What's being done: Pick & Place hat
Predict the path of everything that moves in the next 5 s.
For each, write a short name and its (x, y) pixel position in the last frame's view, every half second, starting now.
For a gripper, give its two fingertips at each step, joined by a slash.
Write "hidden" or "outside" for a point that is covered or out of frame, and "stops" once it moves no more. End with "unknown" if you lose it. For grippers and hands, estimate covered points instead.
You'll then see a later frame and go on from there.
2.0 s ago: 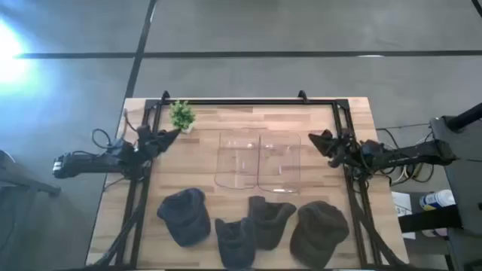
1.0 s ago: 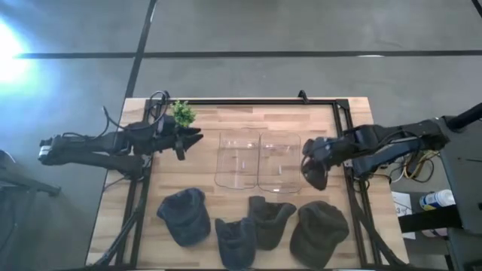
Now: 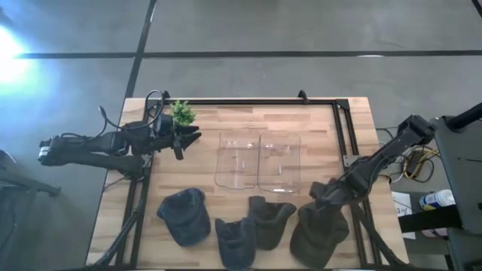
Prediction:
black baseball cap: (319, 233) (320, 233) (321, 233) (321, 234) (321, 234) (321, 234) (321, 234) (321, 234) (321, 233) (321, 217) (320, 202)
robot's right gripper: (322, 214)/(323, 211) (323, 223)/(324, 220) (327, 222)/(327, 221) (317, 208)/(317, 208) (321, 211)/(323, 206) (329, 215)/(333, 207) (324, 219)/(328, 211) (323, 225)/(327, 217) (324, 221)/(325, 221) (317, 209)/(317, 209) (320, 194)/(320, 194)

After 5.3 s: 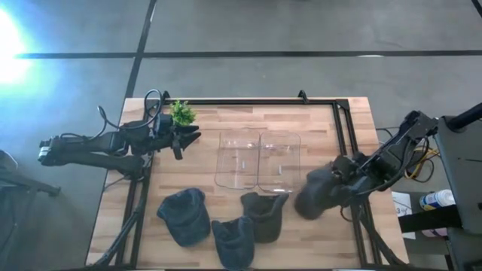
black baseball cap: (320, 193) (322, 187) (324, 182) (325, 177) (316, 196) (309, 212) (308, 216) (308, 220) stops
robot's right gripper: (337, 182)/(337, 182) (331, 166)/(331, 166) (326, 154)/(326, 154) (331, 181)/(331, 181) (324, 212)/(324, 212) (314, 232)/(314, 232) (312, 235)/(314, 229) (316, 249)/(318, 242) (318, 262)/(319, 253) (316, 255)/(316, 245) (318, 258)/(319, 248)

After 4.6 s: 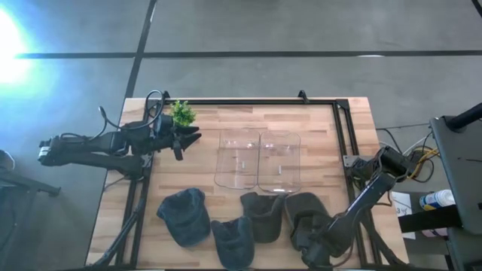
black baseball cap: (309, 221) (309, 221) (309, 221) (309, 221) (309, 220) (313, 215) (311, 213) (291, 202) (277, 180) (281, 163) (282, 164)
robot's right gripper: (317, 255)/(317, 245) (318, 260)/(318, 250) (315, 256)/(315, 246) (315, 254)/(316, 244) (313, 246)/(313, 246) (316, 232)/(316, 231) (313, 222)/(313, 222) (303, 219)/(303, 219) (291, 193)/(291, 193) (297, 173)/(297, 173) (301, 169)/(301, 169)

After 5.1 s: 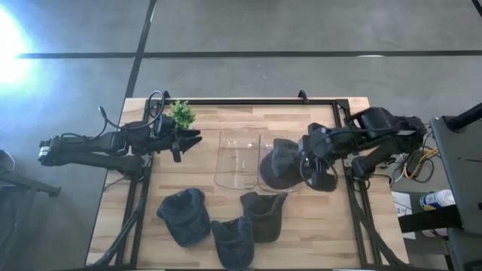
black baseball cap: (282, 164) (285, 144) (285, 147) (280, 154) (281, 145) stops
robot's right gripper: (301, 165)/(301, 165) (302, 149)/(302, 149) (302, 149)/(302, 149) (296, 156)/(296, 156) (296, 137)/(296, 137) (293, 144)/(293, 144) (291, 136)/(291, 136) (291, 135)/(291, 133) (292, 134)/(293, 126) (297, 160)/(297, 152) (287, 199)/(286, 191)

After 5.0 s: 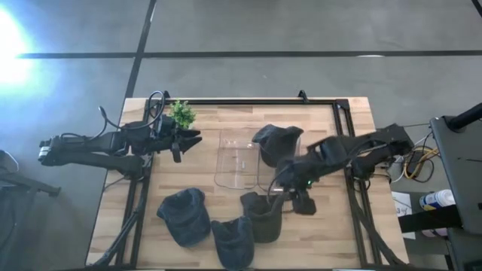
black baseball cap: (277, 145) (277, 145) (277, 145) (277, 145) (277, 145) (277, 145) (277, 145) (277, 148) (278, 154) (281, 162) (282, 166)
folded black baseball cap: (264, 216) (264, 216) (264, 216) (264, 216) (264, 216) (264, 216) (264, 216) (266, 219) (278, 228) (278, 235) (278, 237)
clear plastic bin: (279, 162) (279, 162) (279, 162) (279, 162) (279, 162) (278, 161) (278, 161) (280, 164) (285, 169) (285, 177) (285, 181)
robot's right gripper: (286, 201)/(285, 194) (280, 216)/(278, 209) (264, 222)/(263, 215) (264, 224)/(263, 219) (265, 222)/(264, 218) (263, 221)/(262, 215) (265, 219)/(265, 215) (267, 222)/(267, 222) (281, 229)/(281, 229) (274, 241)/(274, 241) (278, 239)/(278, 239)

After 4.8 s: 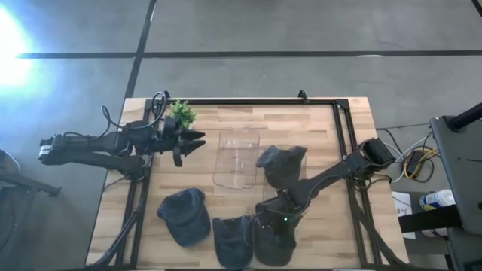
black baseball cap: (282, 166) (282, 166) (282, 161) (282, 156) (282, 151) (281, 156) (280, 160) (280, 159) (281, 158) (281, 156) (282, 151)
folded black baseball cap: (276, 237) (281, 238) (280, 234) (280, 229) (279, 225) (279, 229) stops
clear plastic bin: (285, 181) (285, 181) (285, 176) (286, 172) (286, 167) (285, 172) (285, 175) (285, 174) (285, 173) (286, 171) (286, 166)
robot's right gripper: (276, 238)/(276, 238) (284, 236)/(284, 236) (278, 223)/(278, 223) (276, 210)/(276, 210) (284, 226)/(284, 226) (282, 236)/(282, 236) (279, 232)/(279, 231) (280, 230)/(280, 222) (280, 218)/(280, 216) (280, 202)/(280, 202) (275, 205)/(275, 205)

